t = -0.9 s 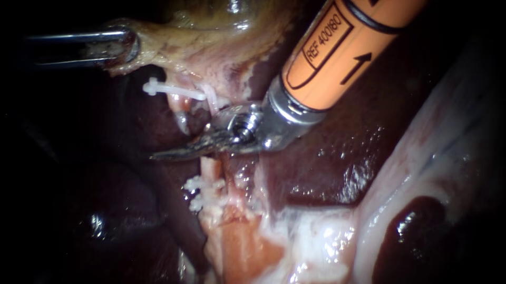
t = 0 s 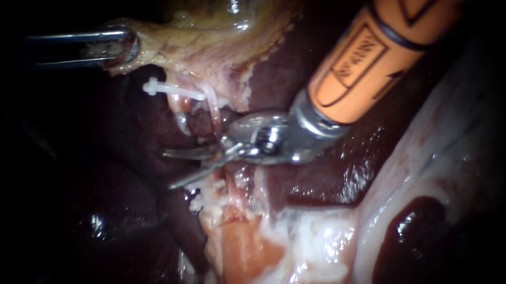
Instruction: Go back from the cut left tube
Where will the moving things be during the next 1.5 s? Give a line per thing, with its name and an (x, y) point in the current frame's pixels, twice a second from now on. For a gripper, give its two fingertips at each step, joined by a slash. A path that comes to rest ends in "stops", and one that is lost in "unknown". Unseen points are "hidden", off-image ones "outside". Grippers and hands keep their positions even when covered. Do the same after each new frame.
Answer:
yellow-green gallbladder: (212, 41) (212, 41) (221, 45) (234, 50)
left gripper: (134, 41)/(133, 54) (136, 41)/(134, 54) (150, 48)/(148, 60) (169, 58)/(167, 70)
right gripper: (163, 153)/(169, 188) (269, 136)/(278, 179) (332, 125)/(345, 174) (333, 125)/(345, 174)

